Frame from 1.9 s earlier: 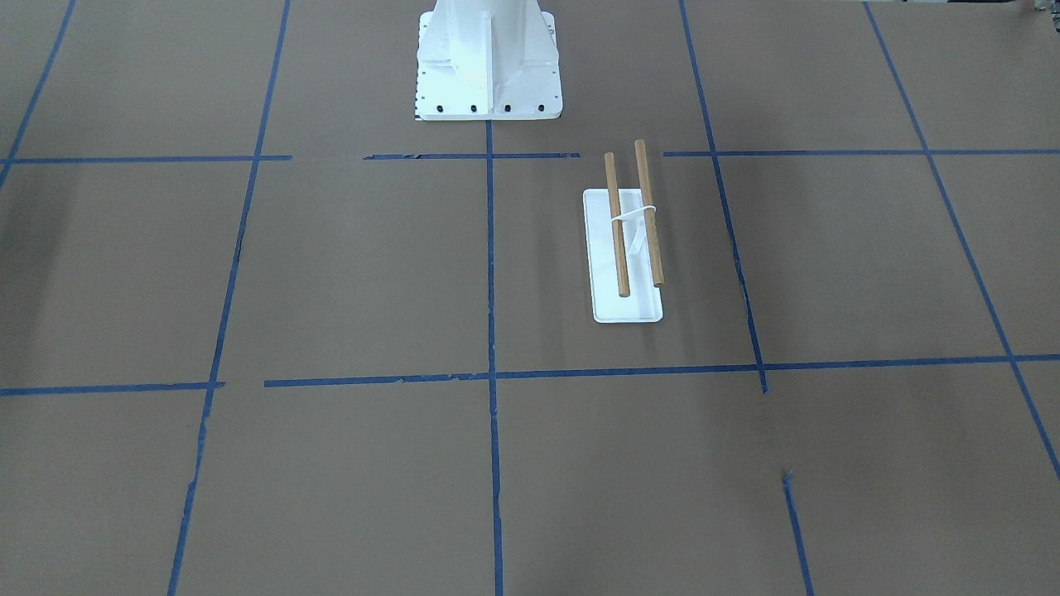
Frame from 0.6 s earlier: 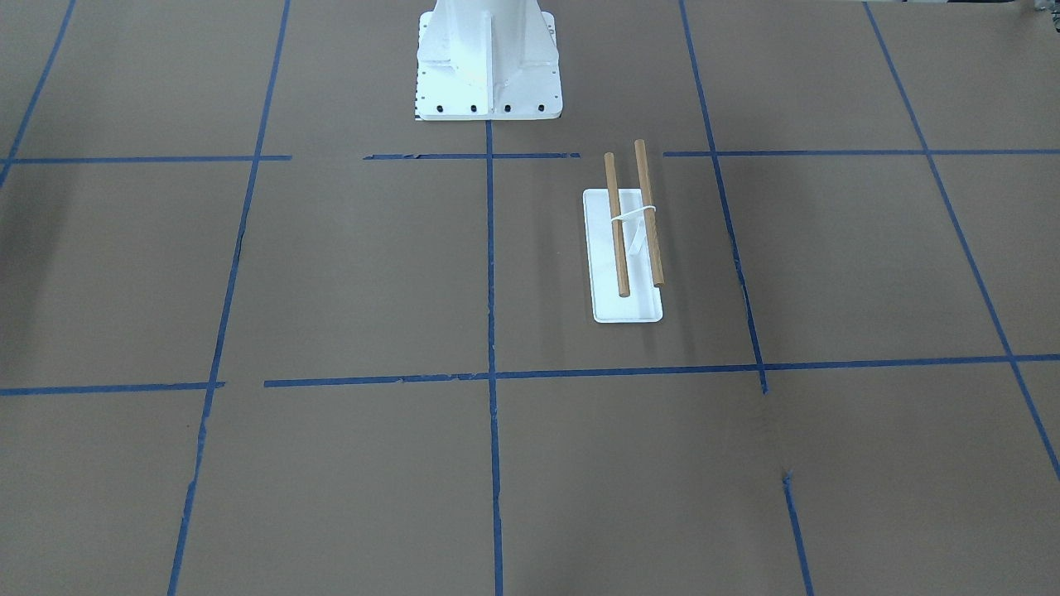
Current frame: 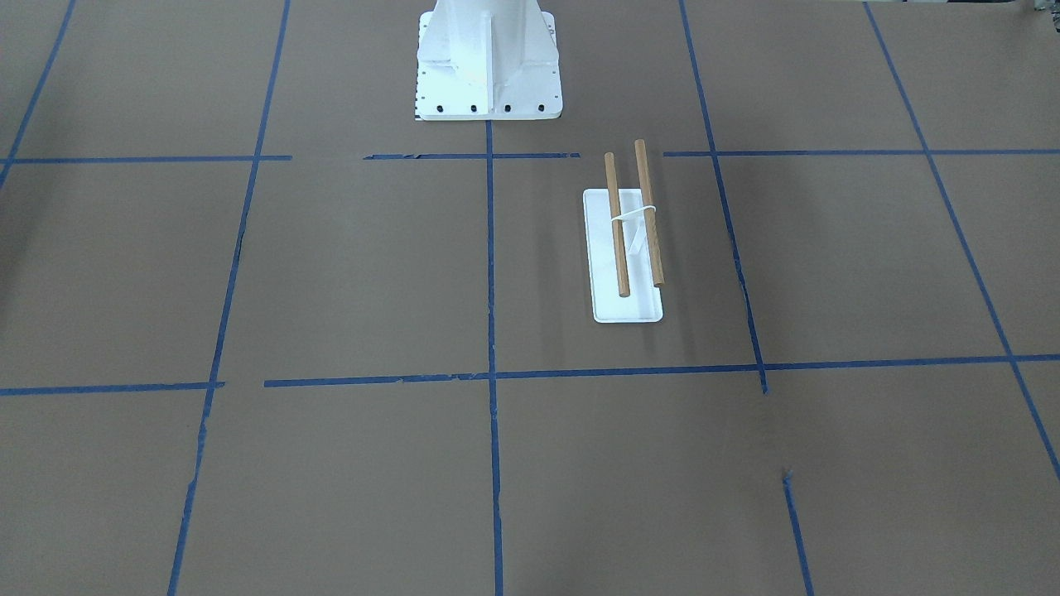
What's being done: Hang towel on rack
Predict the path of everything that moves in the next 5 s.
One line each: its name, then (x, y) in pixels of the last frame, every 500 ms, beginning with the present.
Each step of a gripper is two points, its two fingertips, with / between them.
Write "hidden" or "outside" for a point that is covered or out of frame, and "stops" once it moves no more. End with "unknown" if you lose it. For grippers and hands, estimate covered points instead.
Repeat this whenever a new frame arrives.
purple towel: hidden hidden hidden hidden hidden hidden (21, 347) (114, 337) (215, 321) (331, 288) (387, 265)
robot's left gripper: outside outside outside outside outside outside outside outside/(998, 214) (909, 230)/(847, 211) (708, 215)/(653, 212) (616, 207)/(568, 214)
robot's right gripper: outside outside outside outside outside outside outside (8, 315)/(7, 315) (180, 281)/(179, 281) (312, 239)/(311, 240) (426, 207)/(425, 207)

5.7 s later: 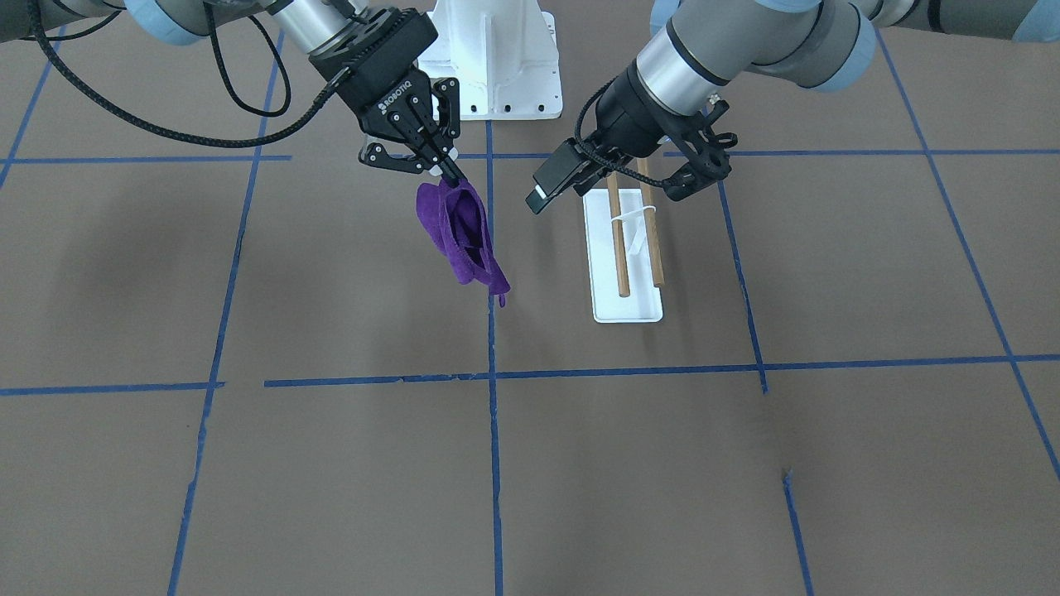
purple towel: (460, 233) (475, 199) (479, 177) (481, 161) (487, 172) (517, 232) (546, 277) (575, 265) (605, 252) (628, 243) (620, 247)
robot's left gripper: (569, 193)/(528, 208) (561, 200)/(520, 218) (557, 208)/(518, 228) (542, 205)/(510, 220) (517, 213)/(513, 215) (518, 208)/(517, 209) (531, 208)/(530, 208) (574, 198)/(573, 198) (657, 208)/(656, 208) (739, 225)/(738, 225) (765, 241)/(760, 242)
robot's right gripper: (456, 177)/(455, 178) (473, 130)/(472, 131) (477, 105)/(477, 106) (473, 107)/(472, 108) (474, 105)/(473, 106) (475, 102)/(472, 107) (453, 96)/(415, 137) (379, 178)/(312, 220) (236, 296)/(153, 331) outside outside

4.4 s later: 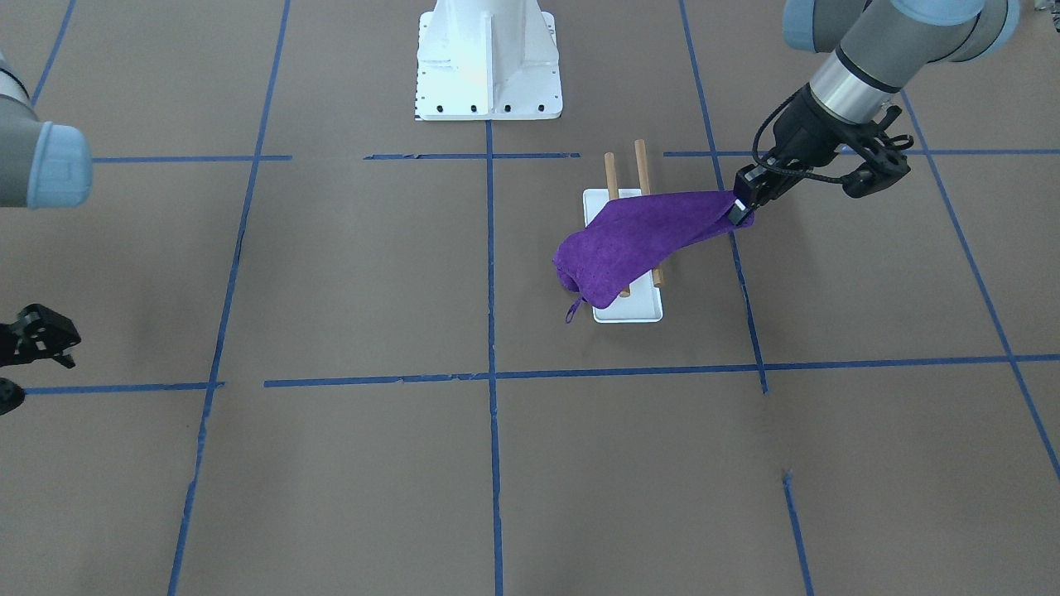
robot's left gripper: (731, 223)/(730, 224) (762, 238)/(760, 238) (808, 241)/(768, 244) (933, 241)/(873, 232) (1046, 217)/(979, 206) (1043, 185)/(990, 175) (1040, 177)/(991, 172) outside outside stops
robot's right gripper: (28, 375)/outside outside outside outside outside outside outside stops

